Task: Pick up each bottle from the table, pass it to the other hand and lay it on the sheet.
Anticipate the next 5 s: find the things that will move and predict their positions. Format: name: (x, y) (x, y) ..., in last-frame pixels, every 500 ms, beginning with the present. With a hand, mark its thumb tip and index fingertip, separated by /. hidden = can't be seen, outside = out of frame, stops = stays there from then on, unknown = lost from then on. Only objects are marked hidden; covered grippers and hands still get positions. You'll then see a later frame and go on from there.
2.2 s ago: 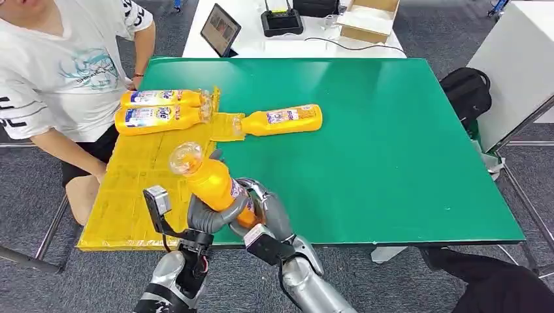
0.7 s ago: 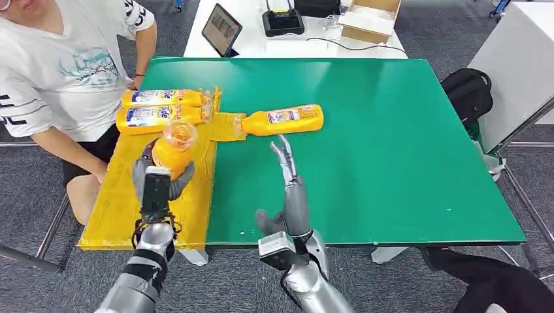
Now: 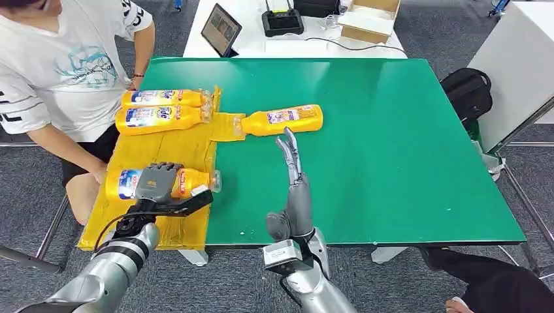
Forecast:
orange detergent bottle: (161, 183) (161, 179) (162, 179) (163, 180) (164, 179) (164, 167) (162, 145) (161, 142) stops
orange detergent bottle: (280, 121) (280, 121) (280, 121) (280, 121) (280, 121) (282, 125) (287, 155) (290, 195) (293, 199) (292, 197) (288, 196)
left robot hand: (176, 192)/(181, 166) (187, 191)/(182, 158) (198, 184)/(188, 148) (187, 162)/(170, 140) (147, 143)/(113, 131) (158, 163)/(108, 148) (166, 174)/(112, 154) (169, 177)/(115, 156) (172, 183)/(119, 161) (174, 186)/(124, 163) (182, 184)/(134, 161)
right robot hand: (270, 215)/(278, 139) (266, 215)/(271, 141) (262, 214)/(262, 144) (255, 215)/(261, 149) (240, 219)/(265, 151) (265, 209)/(311, 156) (277, 206)/(327, 159) (277, 209)/(312, 161) (283, 213)/(287, 166) (308, 212)/(304, 165) (314, 212)/(308, 168)
human hand on the left: (109, 171)/(106, 187) (112, 166)/(109, 181) (113, 165)/(110, 180) (109, 143)/(106, 158) (97, 85)/(96, 100) (145, 153)/(144, 169) (145, 131)/(149, 151) (136, 125)/(141, 147) (115, 129)/(118, 150) (96, 182)/(93, 191) (111, 153)/(108, 166)
human hand on the right: (127, 85)/(132, 91) (131, 88)/(136, 93) (132, 88)/(137, 93) (131, 87)/(136, 93) (128, 86)/(132, 92) (175, 83)/(192, 90) (235, 159)/(272, 156) (217, 168)/(251, 171) (184, 94)/(204, 111) (175, 12)/(184, 17) (194, 17)/(202, 22)
second person's hand: (455, 299)/(447, 303) (485, 304)/(453, 297) (512, 308)/(475, 298) (525, 310)/(490, 299) outside outside outside outside outside outside outside

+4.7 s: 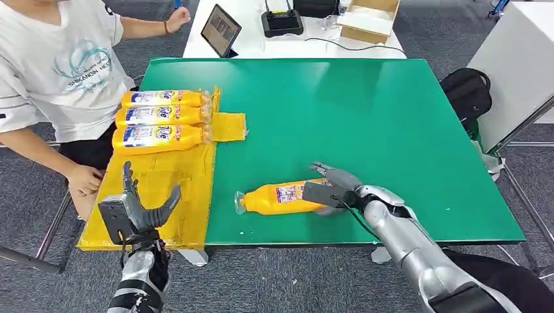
orange detergent bottle: (292, 197) (286, 195) (274, 193) (267, 158) (303, 128) (271, 157) (240, 174) (222, 186) (216, 191) (214, 190) (212, 189)
left robot hand: (177, 186)/(128, 162) (185, 182)/(138, 160) (190, 186)/(145, 162) (190, 191)/(147, 168) (210, 192)/(177, 163) (227, 195)/(197, 153) (242, 202)/(210, 164) (244, 201)/(216, 155) (243, 203)/(217, 157) (240, 200)/(214, 159) (238, 196)/(211, 161)
right robot hand: (315, 212)/(310, 167) (313, 213)/(306, 169) (304, 212)/(296, 176) (292, 188)/(299, 150) (313, 171)/(340, 134) (289, 196)/(309, 156) (259, 213)/(273, 172) (243, 226)/(256, 185) (233, 233)/(246, 193) (229, 238)/(242, 190) (224, 243)/(239, 188)
human hand on the left: (102, 175)/(100, 185) (118, 138)/(113, 153) (115, 159)/(110, 172) stops
human hand on the right: (180, 10)/(189, 16) (203, 21)/(210, 26) stops

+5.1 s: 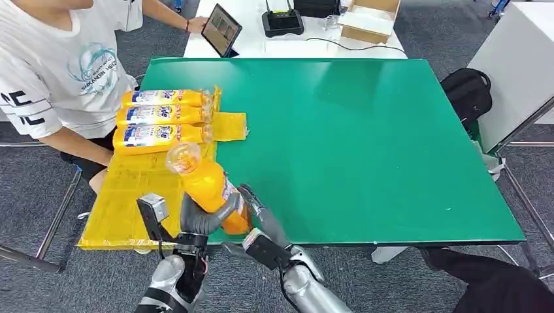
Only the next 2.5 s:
orange detergent bottle: (212, 188) (190, 187) (168, 185) (150, 183) (154, 181) (157, 179)
left robot hand: (237, 195)/(210, 162) (211, 194)/(195, 163) (185, 193)/(179, 164) (168, 190)/(168, 162) (183, 183)/(173, 152) (196, 176)/(177, 144)
right robot hand: (223, 244)/(238, 188) (242, 231)/(251, 171) (260, 217)/(263, 154) (274, 207)/(272, 142) (269, 206)/(265, 146) (265, 206)/(260, 149)
human hand on the left: (117, 157)/(113, 170) (117, 157)/(113, 170) (117, 157)/(113, 170) (117, 153)/(113, 165) (119, 128)/(116, 141) (120, 109)/(119, 122)
second person's hand: outside outside outside (470, 298)/(449, 294) (496, 303)/(463, 292) (517, 307)/(474, 291)

